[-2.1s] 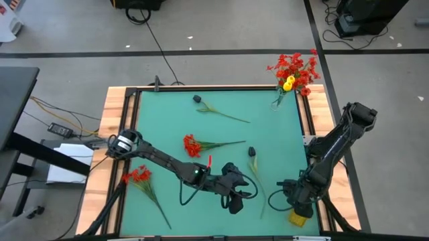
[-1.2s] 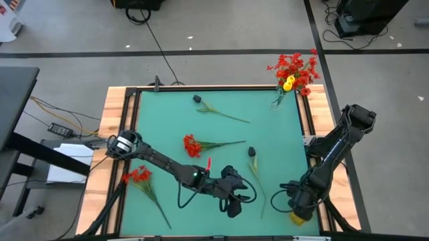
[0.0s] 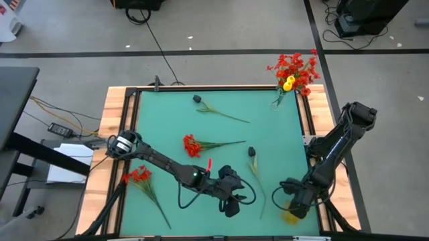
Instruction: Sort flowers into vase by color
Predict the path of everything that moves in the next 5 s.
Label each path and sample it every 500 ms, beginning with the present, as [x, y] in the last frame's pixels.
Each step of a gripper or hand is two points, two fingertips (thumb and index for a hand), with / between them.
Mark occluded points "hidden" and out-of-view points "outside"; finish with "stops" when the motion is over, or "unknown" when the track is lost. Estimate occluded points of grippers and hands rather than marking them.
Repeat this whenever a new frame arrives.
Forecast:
yellow glass vase: [291, 213] [284, 175] [272, 150] [267, 150] [272, 153] [276, 156] [275, 156] [273, 158] [275, 178] [277, 183] [279, 184]
robot's left gripper: [244, 188]/[246, 197] [244, 182]/[247, 192] [244, 176]/[247, 185] [233, 161]/[235, 170] [228, 158]/[229, 167] [228, 158]/[229, 167] [228, 153]/[230, 162] [228, 152]/[230, 161] [227, 151]/[230, 159] [227, 153]/[231, 160] [226, 156]/[231, 163]
robot's right gripper: [303, 204]/[303, 204] [297, 165]/[297, 165] [288, 167]/[289, 165] [275, 148]/[285, 148] [267, 138]/[279, 141] [270, 147]/[281, 149] [272, 149]/[281, 150] [264, 153]/[272, 148] [266, 181]/[269, 171] [271, 190]/[273, 177] [280, 195]/[280, 176]

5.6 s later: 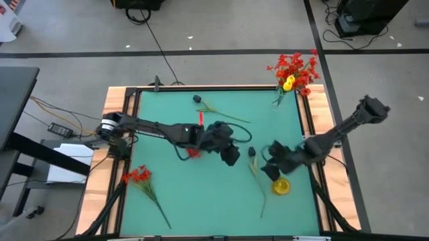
black tulip: [256, 174] [256, 174] [250, 170] [244, 157] [250, 140] [252, 138] [253, 138] [252, 136] [249, 135] [249, 130] [257, 125]
robot's left gripper: [233, 142]/[239, 148] [221, 129]/[226, 137] [213, 133]/[218, 141] [210, 143]/[215, 152] [237, 148]/[240, 158] [236, 149]/[239, 160] [239, 153]/[240, 160] [241, 168]/[240, 168] [236, 169]/[236, 171] [234, 173]/[234, 176] [229, 169]/[230, 180]
robot's right gripper: [262, 170]/[268, 163] [253, 168]/[260, 163] [250, 168]/[253, 166] [233, 152]/[233, 152] [248, 139]/[248, 139] [251, 136]/[250, 135] [251, 137]/[251, 137] [250, 134]/[250, 134] [248, 127]/[247, 127] [247, 121]/[247, 121] [249, 120]/[249, 119]

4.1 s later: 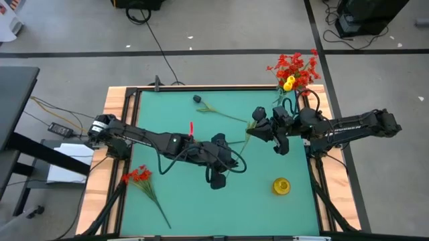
black tulip: [248, 135] [249, 129] [259, 124] [268, 119] [277, 131] [283, 143] [284, 154] [289, 146] [281, 157] [278, 165] [267, 166]
robot's left gripper: [236, 170]/[236, 172] [233, 174]/[233, 177] [229, 167]/[230, 180] [216, 162]/[219, 177] [216, 147]/[224, 161] [215, 147]/[225, 158] [217, 134]/[228, 143] [217, 130]/[228, 139] [217, 130]/[228, 139] [216, 130]/[226, 140] [210, 130]/[220, 141]
robot's right gripper: [247, 126]/[247, 125] [247, 121]/[247, 120] [250, 120]/[250, 120] [263, 119]/[262, 118] [273, 134]/[273, 134] [284, 143]/[283, 142] [282, 160]/[281, 159] [286, 150]/[286, 149] [279, 162]/[278, 162] [276, 169]/[276, 168] [284, 181]/[284, 172]

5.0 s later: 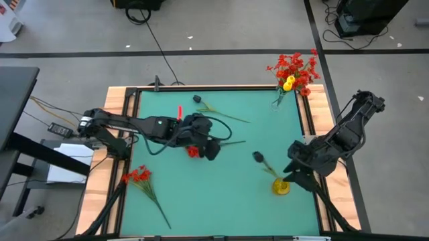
black tulip: [267, 166] [264, 186] [263, 179] stops
dense orange-red flower bunch: [204, 145] [204, 145] [204, 145] [204, 145] [204, 145] [204, 144] [201, 127] [238, 118] [273, 128] [285, 154] [288, 165]
robot's left gripper: [210, 130]/[220, 141] [191, 119]/[202, 130] [180, 120]/[190, 132] [164, 118]/[173, 131] [161, 123]/[170, 136] [159, 131]/[169, 143] [160, 129]/[170, 141] [173, 129]/[184, 141] [190, 141]/[200, 153] [194, 143]/[206, 154] [195, 144]/[206, 154]
robot's right gripper: [284, 181]/[284, 172] [280, 167]/[280, 161] [237, 152]/[239, 144] [218, 145]/[219, 136] [210, 148]/[210, 139] [206, 150]/[205, 143] [200, 131]/[200, 131] [235, 107]/[235, 106] [270, 139]/[270, 138] [283, 167]/[283, 166] [293, 177]/[292, 177]

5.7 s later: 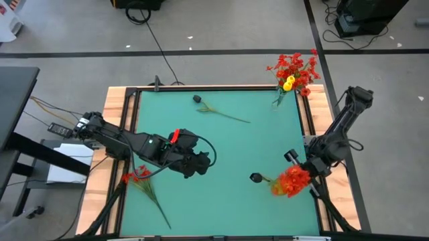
dense orange-red flower bunch: [292, 181] [282, 175] [274, 170] [276, 167] [278, 166] stops
loose red flower bunch: [145, 187] [145, 187] [145, 187] [145, 187] [145, 187] [145, 187] [145, 187] [145, 187] [152, 185] [163, 180] [174, 176]
robot's left gripper: [197, 144]/[208, 153] [197, 144]/[209, 153] [197, 144]/[209, 153] [196, 144]/[208, 154] [181, 151]/[194, 156] [172, 182]/[186, 184] [173, 200]/[187, 202] [156, 196]/[171, 197] [149, 199]/[163, 201] [156, 192]/[161, 194] [168, 190]/[168, 191]
robot's right gripper: [287, 185]/[287, 184] [275, 174]/[272, 167] [281, 178]/[275, 168] [282, 163]/[277, 157] [290, 135]/[285, 132] [305, 127]/[299, 117] [302, 123]/[299, 113] [301, 122]/[298, 113] [301, 121]/[297, 112] [298, 119]/[296, 112] [296, 116]/[295, 111]

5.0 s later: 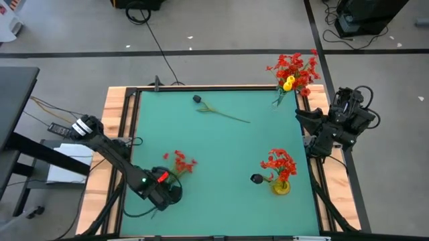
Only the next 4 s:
loose red flower bunch: [174, 176] [192, 147] [210, 118] [222, 101] [225, 100] [235, 112] [256, 102] [290, 104] [291, 144]
human hand: outside outside outside outside [73, 37]/[71, 42] [127, 6]/[125, 10] [178, 9]/[174, 15] outside outside
robot's left gripper: [168, 190]/[168, 191] [202, 162]/[203, 163] [221, 131]/[221, 132] [222, 123]/[222, 124] [226, 121]/[226, 122] [235, 131]/[235, 132] [232, 128]/[232, 135] [227, 128]/[230, 136] [224, 138]/[228, 146]
robot's right gripper: [296, 116]/[295, 111] [295, 117]/[295, 112] [288, 128]/[289, 122] [277, 131]/[280, 120] [246, 130]/[247, 119] [232, 126]/[234, 116] [249, 108]/[249, 108] [287, 116]/[287, 115] [289, 153]/[289, 153]

